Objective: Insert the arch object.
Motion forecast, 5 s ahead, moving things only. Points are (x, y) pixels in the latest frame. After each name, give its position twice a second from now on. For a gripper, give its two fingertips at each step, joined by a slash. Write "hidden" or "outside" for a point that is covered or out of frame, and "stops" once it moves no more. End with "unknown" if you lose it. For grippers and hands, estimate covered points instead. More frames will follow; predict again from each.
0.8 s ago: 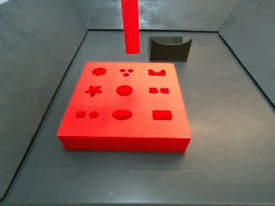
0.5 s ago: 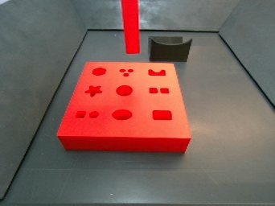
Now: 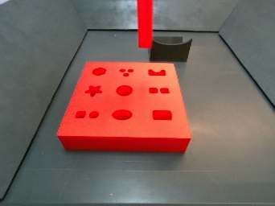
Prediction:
red arch peg: (145, 9) (152, 23) (158, 30) (159, 25) (161, 22) (165, 20) (164, 29) (162, 33) (160, 36) (160, 39) (161, 41)
gripper: outside outside (167, 10)/(154, 7) (169, 4)/(156, 2) (169, 1)/(160, 0) (169, 0)/(166, 0) (166, 10)/(166, 6) (164, 15)/(164, 11) (163, 20)/(163, 15) (163, 24)/(163, 19) (164, 26)/(163, 21)

